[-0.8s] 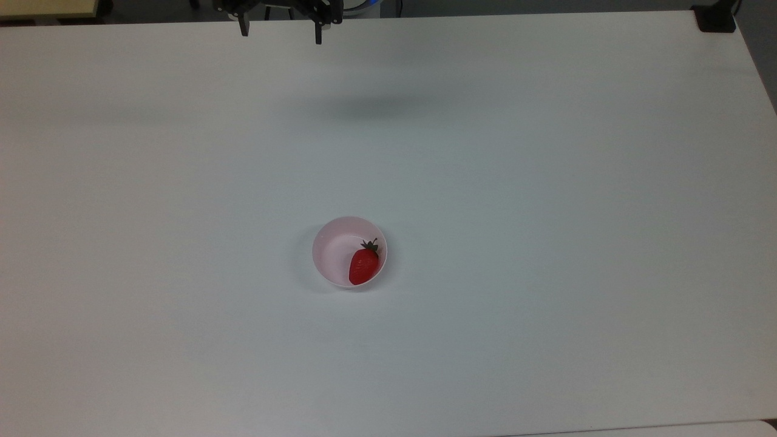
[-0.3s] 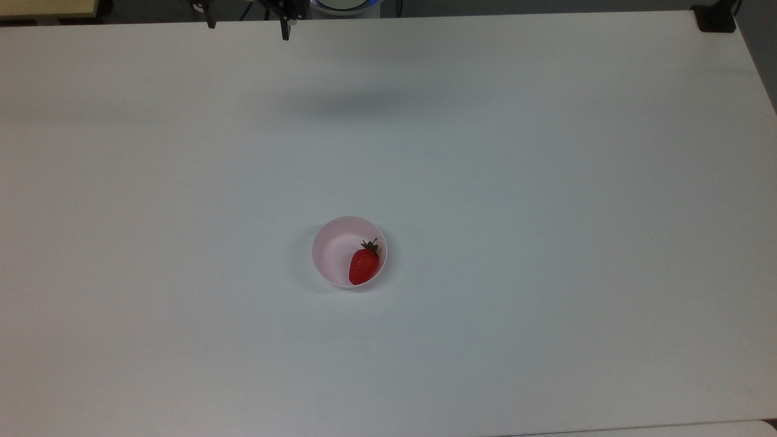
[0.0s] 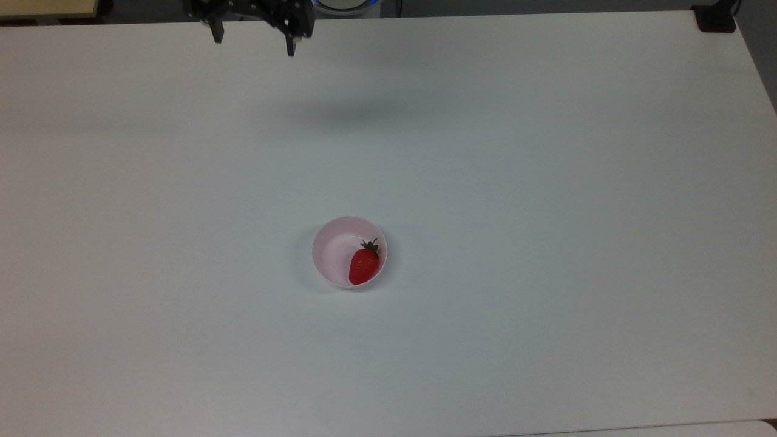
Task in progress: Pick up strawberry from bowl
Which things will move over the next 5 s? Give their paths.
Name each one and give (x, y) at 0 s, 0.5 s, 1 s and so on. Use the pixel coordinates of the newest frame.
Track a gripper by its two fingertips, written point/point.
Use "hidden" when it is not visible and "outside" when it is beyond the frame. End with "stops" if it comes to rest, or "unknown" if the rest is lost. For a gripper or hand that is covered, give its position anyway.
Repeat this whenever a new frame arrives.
red strawberry: (364, 263) (364, 263) (364, 263) (364, 263) (363, 263) (352, 258) (343, 244) (271, 229) (211, 222) (195, 217) (193, 215)
gripper: (225, 42)/(289, 53) (257, 111)/(310, 139) (316, 175)/(355, 209) (343, 227)/(367, 256) (356, 240)/(379, 266) (352, 249)/(370, 270) (342, 249)/(359, 266) (271, 221)/(295, 232) (190, 210)/(214, 220) (186, 208)/(220, 220) (191, 178)/(247, 195)

